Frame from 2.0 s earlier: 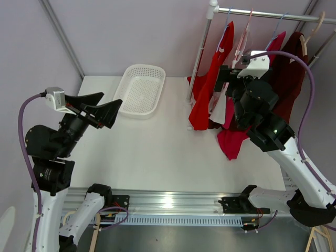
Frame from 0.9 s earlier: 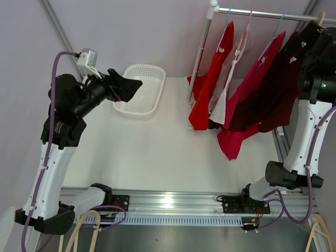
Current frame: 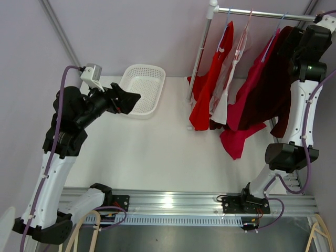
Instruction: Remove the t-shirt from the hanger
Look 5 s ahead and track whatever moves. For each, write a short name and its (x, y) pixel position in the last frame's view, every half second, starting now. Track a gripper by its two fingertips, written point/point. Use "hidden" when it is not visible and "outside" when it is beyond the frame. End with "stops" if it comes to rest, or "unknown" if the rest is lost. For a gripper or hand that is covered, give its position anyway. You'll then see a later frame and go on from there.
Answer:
maroon t-shirt: (273, 89) (273, 89) (273, 88) (273, 88) (272, 87) (270, 85) (276, 84) (259, 112) (245, 126) (241, 133) (241, 134)
beige plastic hanger: hidden hidden (304, 51) (304, 51) (304, 51) (301, 49) (304, 49) (286, 74) hidden hidden hidden
robot's left gripper: (122, 91)/(140, 95) (124, 93)/(141, 96) (125, 93)/(142, 96) (128, 92)/(144, 95) (129, 92)/(145, 94) (129, 93)/(145, 95) (127, 92)/(144, 95) (146, 100)/(162, 110) (179, 128)/(188, 152) (212, 128)/(221, 152) (225, 127)/(231, 153)
robot's right gripper: (287, 48)/(306, 56) (292, 39)/(314, 48) (304, 42)/(323, 50) (305, 34)/(321, 39) (311, 33)/(311, 33) (304, 31)/(305, 31) (317, 24)/(317, 24) (307, 53)/(307, 53) (292, 78)/(292, 79) (295, 85)/(295, 86) (292, 85)/(293, 85)

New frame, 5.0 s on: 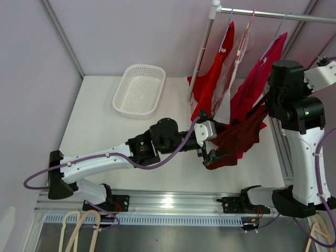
maroon t-shirt: (241, 134) (240, 134) (235, 136) (226, 146) (231, 145) (220, 149) (218, 150) (208, 117) (145, 83) (130, 69) (140, 80)
beige plastic hanger: hidden hidden hidden (271, 111) (265, 109) (261, 128) (267, 140) (270, 116) (274, 101) (275, 82) (283, 70)
robot's left gripper: (224, 126)/(231, 153) (233, 142)/(235, 151) (222, 146)/(222, 146) (208, 174)/(208, 174) (218, 171)/(218, 171) (233, 149)/(233, 149) (222, 157)/(222, 157) (197, 78)/(197, 78) (134, 15)/(134, 15) outside (125, 18)/(125, 18)
robot's right gripper: (293, 85)/(293, 85) (288, 83)/(289, 84) (292, 85)/(292, 85) (302, 91)/(302, 92) (290, 86)/(290, 86) (274, 100)/(274, 100) (284, 110)/(284, 110) (291, 90)/(291, 90) (302, 75)/(302, 76) (300, 57)/(300, 57) (309, 43)/(309, 43)

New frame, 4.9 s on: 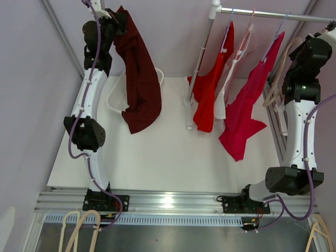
maroon t-shirt: (139, 76) (142, 96) (143, 103) stops
beige plastic hanger: (280, 72) (294, 59) (297, 54) (298, 51) (298, 49) (299, 49) (301, 51) (304, 51) (310, 53) (307, 52) (306, 51)
robot's left gripper: (125, 13)/(125, 13) (132, 56)/(132, 56) (142, 101)/(150, 96) (139, 89)/(154, 82) (135, 67)/(151, 61) (137, 67)/(154, 62) (141, 67)/(158, 63) (141, 67)/(159, 64) (141, 69)/(159, 67) stops
robot's right gripper: (307, 46)/(308, 46) (314, 36)/(315, 37) (316, 34)/(316, 34) (318, 26)/(319, 26) (313, 25)/(314, 25) (306, 30)/(309, 31) (296, 31)/(308, 37) (297, 22)/(310, 28) (273, 33)/(285, 38) (273, 33)/(276, 34) (267, 34)/(275, 37)

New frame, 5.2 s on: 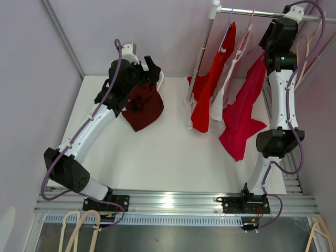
magenta t-shirt: (247, 105) (247, 105) (246, 105) (247, 105) (247, 105) (247, 105) (246, 105) (245, 106) (243, 114) (240, 125) (241, 128)
robot's left gripper: (141, 70)/(160, 69) (142, 72)/(160, 70) (142, 72)/(160, 70) (141, 72)/(160, 71) (142, 73)/(160, 71) (143, 74)/(161, 73) (144, 74)/(162, 73) (146, 73)/(165, 73) (166, 94)/(186, 104) (195, 144)/(208, 164) (216, 147)/(228, 169)
robot's right gripper: (267, 37)/(273, 40) (265, 42)/(272, 44) (264, 40)/(274, 43) (271, 40)/(280, 42) (275, 35)/(284, 38) (274, 39)/(277, 40) (272, 36)/(272, 36) (268, 29)/(269, 29) (278, 60)/(279, 60) (271, 86)/(272, 86) (268, 88)/(269, 88)

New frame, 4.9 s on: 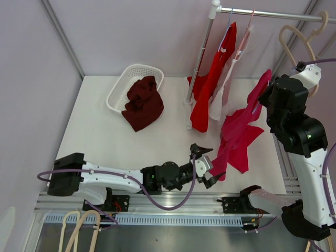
beige plastic hanger: (302, 54) (302, 52) (304, 53) (302, 53) (303, 52) (303, 53) (303, 54) (310, 55) stops
magenta t-shirt: (241, 128) (240, 127) (235, 147) (233, 148) (230, 148) (230, 152) (196, 97) (136, 75) (143, 91) (145, 99) (143, 100)
blue wire hanger: (258, 102) (256, 101) (250, 113) (253, 114) (259, 115) (265, 96) (275, 69) (269, 51) (265, 49) (267, 56) (271, 56)
robot's left gripper: (213, 149)/(225, 171) (225, 145)/(225, 145) (218, 173)/(218, 173) (218, 190)/(218, 190) (226, 125)/(226, 125) (224, 142)/(224, 142) (162, 14)/(162, 14) outside (141, 26)/(141, 26) (141, 87)/(141, 86) (133, 91)/(133, 91)
robot's right gripper: (269, 88)/(269, 88) (266, 87)/(266, 87) (264, 83)/(264, 83) (261, 85)/(261, 85) (265, 86)/(266, 86) (275, 66)/(276, 66) (283, 41)/(283, 41) (277, 26)/(277, 26) (272, 28)/(272, 28) (272, 40)/(273, 40) (278, 33)/(292, 36)

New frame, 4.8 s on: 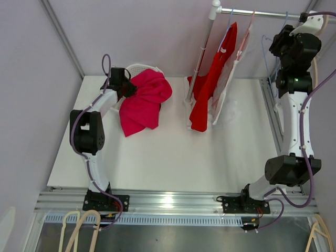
beige plastic hanger: (310, 55) hidden hidden (304, 52) hidden (302, 50) (302, 54) (304, 55) (304, 53) (305, 52) (308, 52)
magenta t-shirt: (144, 100) (143, 100) (143, 100) (143, 100) (141, 102) (140, 105) (139, 103) (136, 99) (136, 101) stops
blue wire hanger: (272, 59) (270, 52) (276, 59) (270, 54) (277, 57) (275, 53) (272, 52) (272, 51) (270, 51) (268, 51) (265, 51)
robot's left gripper: (136, 91)/(136, 91) (120, 97)/(125, 90) (113, 85)/(127, 75) (145, 77)/(163, 75) (143, 89)/(159, 89) (147, 90)/(149, 89) (148, 88)/(148, 88) (135, 73)/(135, 72) (132, 82)/(133, 82) (119, 89)/(135, 84) (105, 56)/(125, 50)
robot's right gripper: (276, 37)/(284, 38) (281, 31)/(300, 35) (279, 31)/(300, 36) (273, 31)/(294, 37) (249, 33)/(269, 36) (233, 39)/(251, 42) (235, 37)/(247, 39) (244, 36)/(245, 36) (243, 36)/(243, 36) (241, 36)/(242, 36) (247, 30)/(248, 30)

